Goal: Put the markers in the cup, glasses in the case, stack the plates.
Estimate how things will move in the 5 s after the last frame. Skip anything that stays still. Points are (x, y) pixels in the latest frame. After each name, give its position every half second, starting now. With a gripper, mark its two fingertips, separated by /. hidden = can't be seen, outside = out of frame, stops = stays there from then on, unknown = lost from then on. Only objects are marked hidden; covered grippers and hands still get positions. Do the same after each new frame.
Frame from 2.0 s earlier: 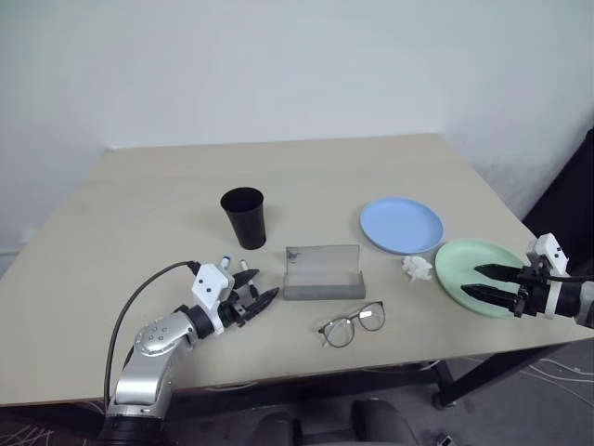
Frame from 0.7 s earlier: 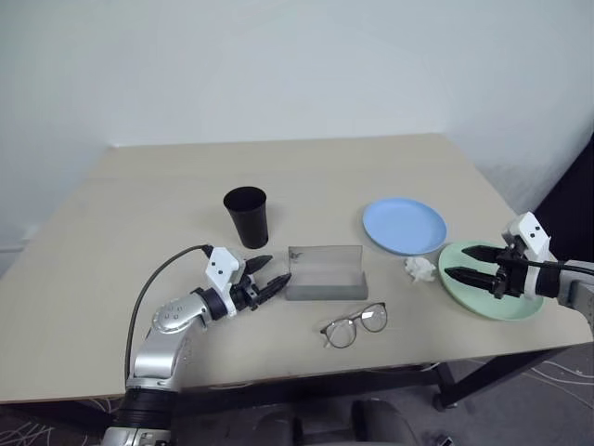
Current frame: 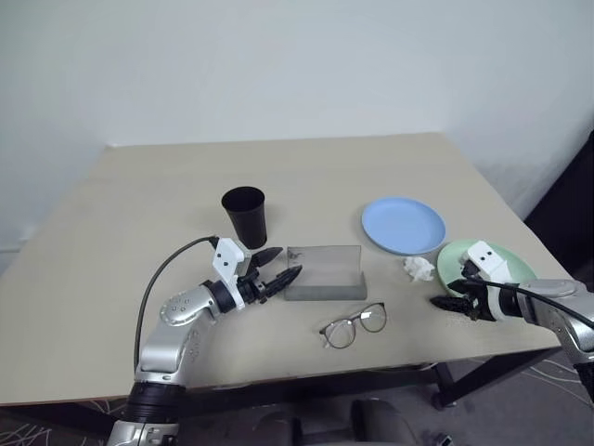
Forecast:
green plate: (484, 278) (476, 270) (482, 264) (450, 236) (418, 209) (398, 203) (399, 210) (399, 217) stops
crumpled white tissue: (418, 269) (418, 269) (418, 269) (418, 269) (418, 269) (418, 269) (418, 269) (418, 269) (418, 269) (407, 258) (406, 226)
left gripper: (283, 248)/(303, 266) (299, 256)/(316, 277) (305, 256)/(322, 277) (308, 253)/(325, 274) (311, 250)/(327, 271) (314, 250)/(331, 272) (317, 252)/(334, 275) (321, 255)/(337, 278) stops
right gripper: (446, 285)/(430, 300) (444, 283)/(441, 288) (449, 277)/(447, 281) (428, 253)/(426, 257) (406, 230)/(404, 234) (395, 227)/(393, 233) (407, 239)/(403, 249) (418, 251)/(413, 265) (424, 257)/(417, 272) (417, 253)/(415, 260) (416, 225)/(412, 230)

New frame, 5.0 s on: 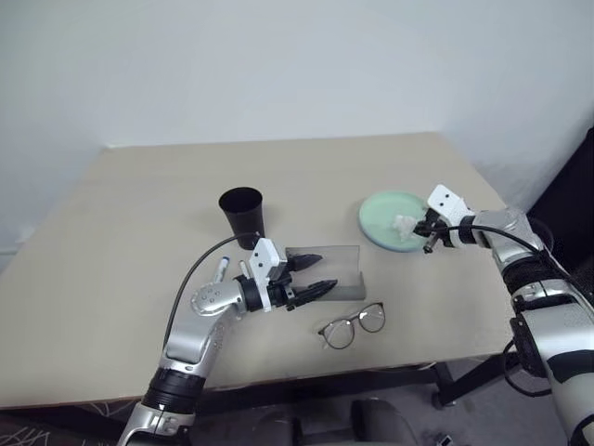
eyeglasses: (353, 324) (353, 324) (353, 324) (353, 324) (353, 326) (353, 327) (354, 318) (358, 292) (330, 250) (325, 269) (323, 283)
left gripper: (323, 256)/(338, 281) (320, 260)/(336, 283) (329, 275)/(340, 301) (343, 299)/(347, 327) (348, 310)/(353, 329) (355, 319)/(357, 328) (358, 312)/(360, 317) (363, 285)/(364, 291) (335, 243)/(336, 249) (329, 265)/(330, 269) (327, 281)/(329, 287)
right gripper: (416, 225)/(412, 230) (424, 210)/(410, 233) (419, 223)/(408, 251) (410, 242)/(402, 270) (408, 240)/(399, 269) (408, 240)/(398, 268) (409, 239)/(399, 268) stops

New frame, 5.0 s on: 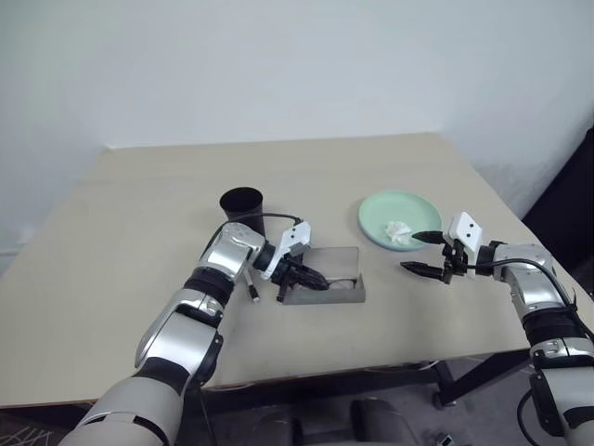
left gripper: (327, 282)/(329, 288) (335, 263)/(337, 273) (342, 217)/(346, 229) (317, 219)/(321, 222) (319, 247)/(322, 250) (316, 263)/(318, 267) (309, 269)/(312, 274) (280, 252)/(286, 255) (235, 247)/(256, 249) (231, 256)/(257, 258) (236, 263)/(261, 263)
right gripper: (411, 236)/(400, 264) (410, 237)/(399, 265) (403, 244)/(394, 272) (400, 245)/(393, 274) (401, 243)/(393, 272) (400, 243)/(392, 272) (400, 247)/(391, 276) (398, 248)/(388, 276) (388, 246)/(380, 274) stops

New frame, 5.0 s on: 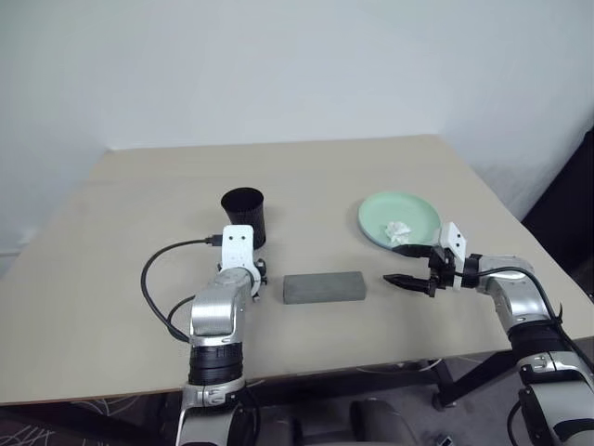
black-capped marker: (250, 281) (250, 281) hidden (284, 210) (249, 150) (251, 158) hidden hidden hidden hidden hidden
left gripper: (236, 263)/(262, 263) (243, 268)/(251, 268) (249, 256)/(256, 256) (291, 193)/(298, 197) (248, 135)/(256, 138) (248, 138)/(261, 142) (240, 128)/(262, 135) (191, 157)/(219, 160) (187, 207)/(215, 210) (199, 242)/(225, 246) (210, 259)/(234, 262)

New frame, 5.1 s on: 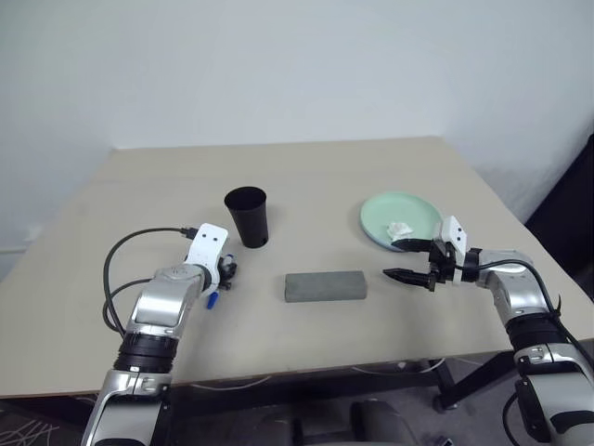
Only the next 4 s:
blue-capped marker: (219, 282) (219, 282) (242, 272) (279, 233) (251, 155) (242, 167) hidden (248, 214) (248, 214)
left gripper: (212, 262)/(236, 266) (220, 261)/(236, 264) (251, 251)/(259, 255) (293, 209)/(301, 215) (254, 128)/(265, 132) (240, 140)/(255, 144) (234, 139)/(265, 150) (238, 144)/(268, 154) (248, 220)/(267, 237)
right gripper: (391, 243)/(382, 271) (391, 243)/(382, 271) (391, 243)/(382, 270) (391, 242)/(382, 269) (391, 238)/(383, 265) (395, 228)/(387, 254) (395, 227)/(387, 253) (396, 224)/(386, 250) (404, 221)/(394, 247)

